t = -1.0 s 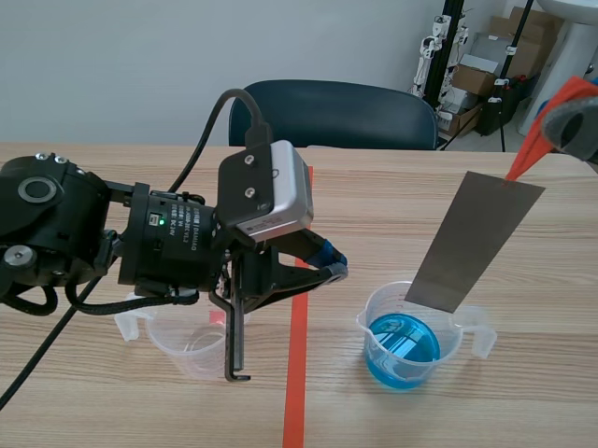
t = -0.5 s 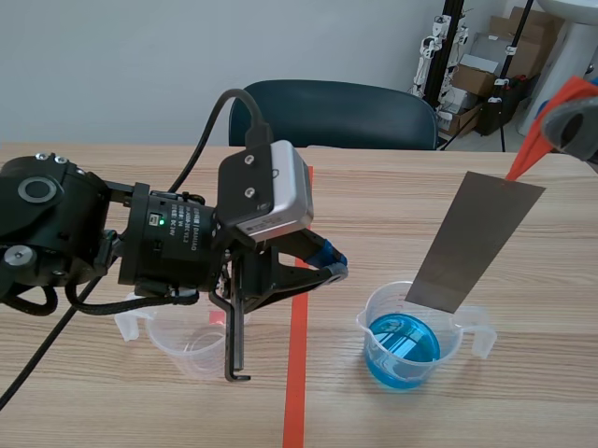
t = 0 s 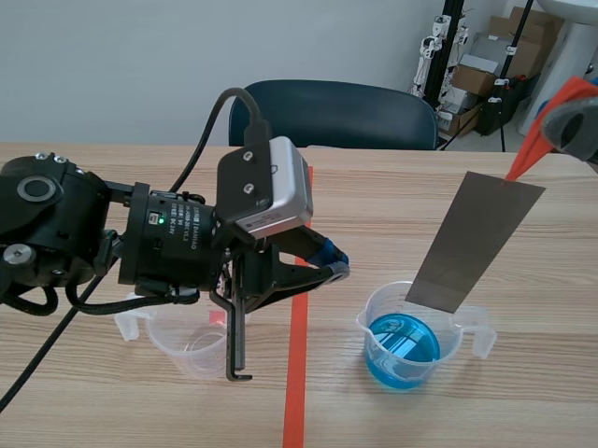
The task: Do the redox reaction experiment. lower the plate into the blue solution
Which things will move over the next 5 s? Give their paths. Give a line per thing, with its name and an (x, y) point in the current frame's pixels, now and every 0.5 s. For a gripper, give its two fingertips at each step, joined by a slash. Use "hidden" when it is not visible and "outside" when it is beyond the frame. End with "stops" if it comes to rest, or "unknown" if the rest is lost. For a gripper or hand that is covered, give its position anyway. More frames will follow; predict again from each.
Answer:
grey metal plate with red tab: (476, 231) (476, 231) (476, 231) (476, 234) (460, 250) (445, 261) (436, 269) (433, 273) (434, 277) (438, 271) (426, 287)
robot's left gripper: (342, 262)/(342, 262) (342, 262)/(342, 262) (263, 266)/(263, 266) (146, 325)/(146, 325) (64, 413)/(64, 413) outside outside outside (114, 434)/outside (107, 426)/outside (107, 425)/outside
robot's right gripper: (566, 112)/(566, 110) (566, 112)/(566, 110) (566, 112)/(565, 111) (565, 116)/(565, 114) (535, 141)/(534, 139) (513, 163)/(513, 161) (490, 176)/(490, 174) (482, 193)/(482, 191) (482, 199)/(482, 197) (494, 197)/(494, 195) (477, 217)/(477, 215)

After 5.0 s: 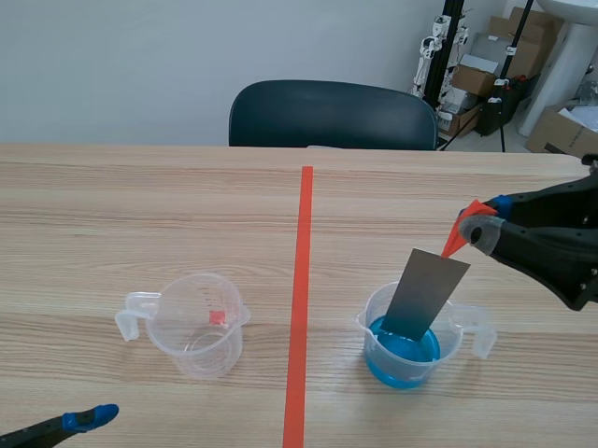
grey metal plate with red tab: (426, 287) (430, 302) (426, 312) (422, 321) (420, 326) stops
robot's right gripper: (477, 217)/(477, 215) (476, 238)/(476, 237) (470, 253)/(470, 251) (463, 268)/(463, 266) stops

